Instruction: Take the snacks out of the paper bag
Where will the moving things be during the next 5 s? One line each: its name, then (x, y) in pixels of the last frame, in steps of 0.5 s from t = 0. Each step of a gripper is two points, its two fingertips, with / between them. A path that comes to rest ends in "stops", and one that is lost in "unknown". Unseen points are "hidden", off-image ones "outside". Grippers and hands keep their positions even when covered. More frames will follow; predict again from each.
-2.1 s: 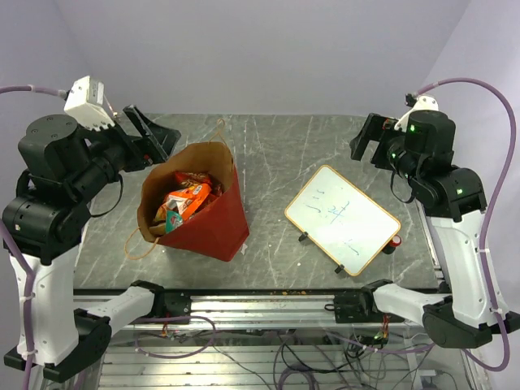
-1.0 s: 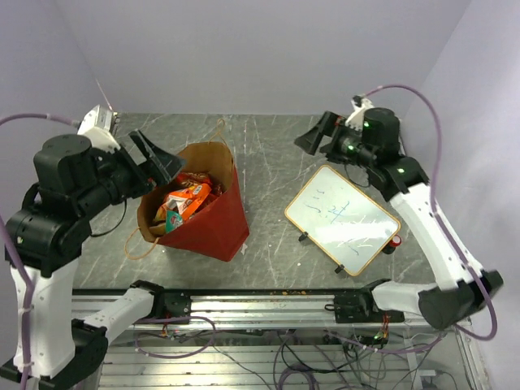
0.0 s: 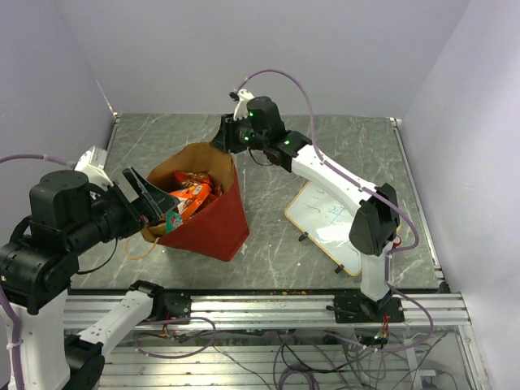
red paper bag: (196, 202) (197, 204) (213, 197) (217, 193) (215, 193) (214, 193) (214, 193) (186, 193) (189, 199) (200, 207) (205, 211)
orange Fox's candy packet: (184, 202) (185, 202) (202, 192) (207, 188) (206, 188) (206, 188) (206, 188) (182, 185) (190, 192) (204, 201) (211, 205)
small red snack packet: (194, 181) (192, 182) (214, 173) (222, 170) (221, 171) (221, 171) (221, 171) (201, 172) (210, 184) (224, 198) (231, 205)
teal Fox's candy packet: (174, 221) (173, 222) (184, 207) (188, 203) (188, 203) (188, 203) (188, 203) (160, 192) (166, 197) (179, 206) (186, 210)
dark red chip bag: (203, 202) (203, 202) hidden hidden hidden hidden hidden (193, 201) (198, 210) (207, 218) (212, 223)
robot's left gripper: (154, 213)/(178, 198) (144, 215)/(172, 199) (146, 220)/(173, 200) (144, 223)/(163, 204) (130, 232)/(150, 208) (145, 235)/(155, 214) (142, 212)/(144, 209) (118, 159)/(118, 159) (156, 152)/(156, 152) (173, 157)/(173, 157) (173, 157)/(173, 157)
robot's right gripper: (212, 144)/(219, 142) (232, 135)/(232, 135) (265, 135)/(266, 135) (266, 135)/(266, 135) (263, 137)/(264, 137) (264, 139)/(265, 139) (264, 140)/(264, 140) (238, 159)/(239, 159) (226, 195)/(227, 195) (246, 202)/(248, 202) (264, 191)/(284, 180)

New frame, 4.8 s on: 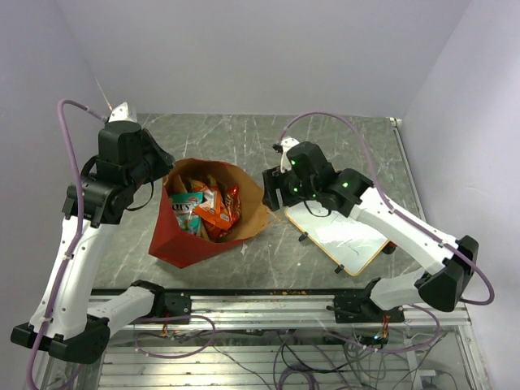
orange Fox's candy packet: (211, 205) (211, 205) (211, 206) (212, 206) (216, 201) (215, 201) (214, 195) (209, 179) (219, 149) (273, 115) (255, 136)
small red snack packet: (231, 205) (231, 205) hidden hidden hidden hidden hidden (214, 199) (214, 196) stops
dark red chip bag: (212, 223) (212, 223) (212, 223) (212, 223) (214, 223) (214, 223) (214, 223) (207, 219) stops
robot's left gripper: (173, 157)/(173, 157) (174, 158)/(174, 158) (176, 160)/(176, 160) (177, 164)/(177, 164) (179, 171)/(179, 171) (186, 168)/(186, 168) (182, 168)/(182, 168) (170, 166)/(170, 166) (171, 156)/(171, 156) (171, 154)/(171, 154) (183, 163)/(183, 163)
robot's right gripper: (264, 200)/(283, 192) (218, 200)/(237, 186) (201, 221)/(222, 200) (204, 206)/(216, 197) (214, 196)/(220, 192) (205, 201)/(224, 190) (211, 194)/(212, 193) (207, 182)/(208, 181) (223, 155)/(225, 155) (287, 109)/(288, 109) (257, 140)/(258, 140)

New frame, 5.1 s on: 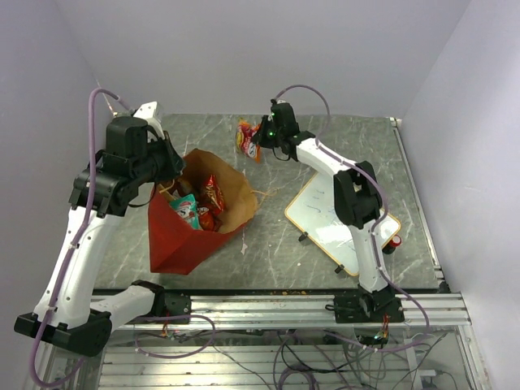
red paper bag: (197, 210) (200, 210) (201, 210) (199, 211) (198, 208) (190, 193) (199, 199) stops
orange Fox's candy packet: (249, 141) (267, 138) stops
small red snack packet: (213, 194) (216, 194) (218, 195) (216, 194) (216, 191) (218, 192) (226, 196) stops
teal Fox's candy packet: (185, 211) (190, 211) (193, 210) (189, 211) (196, 204) (189, 195) (196, 201) stops
dark red chip bag: (204, 216) (207, 216) (208, 216) (207, 216) hidden (203, 193) stops
robot's left gripper: (185, 163)/(185, 163) (187, 158)/(187, 158) (192, 159)/(192, 159) (195, 162)/(195, 162) (186, 136)/(186, 136) (195, 133)/(195, 133) (199, 151)/(199, 151) (202, 153)/(202, 153) (199, 152)/(199, 152) stops
robot's right gripper: (254, 140)/(255, 140) (285, 132)/(300, 137) (263, 139)/(282, 138) (248, 190)/(261, 187) (245, 206)/(246, 206) (227, 220)/(228, 220) (247, 214)/(251, 212) (235, 195)/(248, 193) (223, 193)/(238, 198) (219, 193)/(235, 200) (227, 196)/(229, 197)

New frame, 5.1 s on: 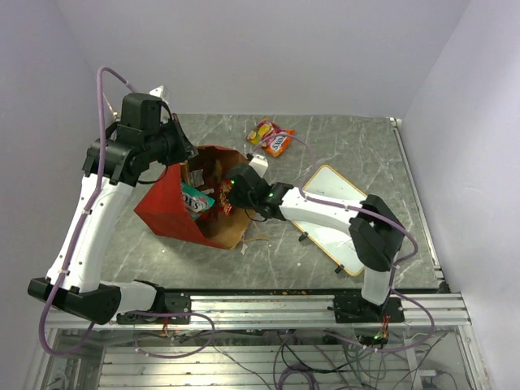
small red snack packet: (227, 196) (233, 193) (262, 139) (287, 106) (273, 123) (267, 133) (269, 135) (272, 137) (271, 142) (266, 153) (263, 154)
robot's left gripper: (198, 151)/(198, 151) (196, 151)/(196, 151) (191, 151)/(191, 151) (189, 150)/(189, 150) (189, 148)/(189, 148) (186, 146)/(186, 146) (186, 146)/(186, 146) (188, 147)/(188, 147) (188, 148)/(188, 148) (188, 152)/(188, 152) (194, 162)/(194, 162)
robot's right gripper: (228, 196)/(229, 196) (235, 194)/(236, 194) (265, 141)/(266, 141) (293, 110)/(293, 110) (272, 119)/(273, 119) (272, 135)/(273, 136) (278, 141)/(280, 142) (283, 141)/(284, 142) (282, 136)/(292, 143) (283, 126)/(299, 130) (260, 149)/(275, 145)

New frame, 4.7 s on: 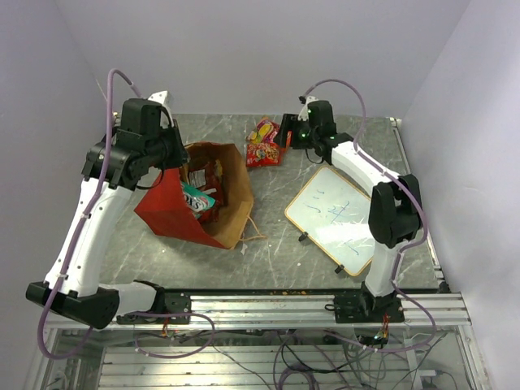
teal Fox's candy packet: (197, 199) (199, 201) (200, 203) (200, 206) (201, 211) (203, 217) (219, 214) (234, 189) (257, 128) (284, 117) (275, 125)
robot's left gripper: (190, 156)/(190, 156) (195, 164)/(195, 164) (200, 169)/(200, 169) (203, 171)/(203, 171) (204, 173)/(204, 173) (202, 176)/(202, 176) (195, 176)/(195, 176) (195, 175)/(195, 175) (194, 175)/(194, 175) (190, 173)/(190, 173) (190, 164)/(190, 164)
robot's right gripper: (274, 140)/(291, 141) (226, 168)/(241, 159) (206, 193)/(221, 187) (194, 206)/(210, 200) (200, 218)/(205, 216) (196, 223)/(198, 222) (225, 216)/(225, 216) (244, 197)/(245, 197) (269, 132)/(270, 132) (291, 118)/(292, 118) (279, 130)/(280, 130)

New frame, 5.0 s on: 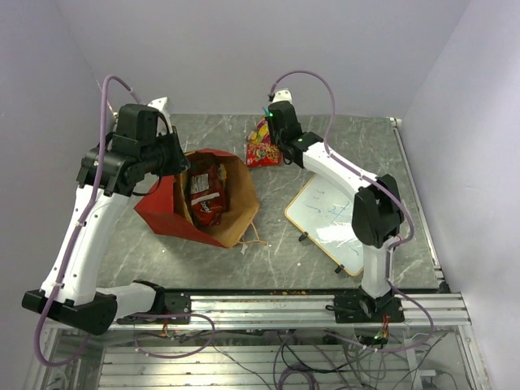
teal Fox's candy packet: (274, 126) hidden hidden hidden hidden hidden (267, 147) hidden hidden (267, 147) (267, 147)
robot's left gripper: (190, 164)/(190, 164) (189, 159)/(189, 159) (190, 160)/(190, 160) (190, 160)/(190, 160) (191, 161)/(191, 161) (189, 161)/(189, 161) (187, 161)/(187, 161) (188, 162)/(188, 162) (192, 170)/(192, 170) (198, 170)/(198, 170) (201, 170)/(201, 170)
robot's right gripper: (278, 130)/(279, 130) (275, 136)/(275, 135) (264, 148)/(268, 146) (248, 146)/(268, 137) (253, 138)/(277, 129) (249, 135)/(274, 128) (252, 139)/(278, 132) (257, 140)/(283, 136) (216, 171)/(240, 170) (207, 202)/(229, 207) (206, 199)/(223, 207)

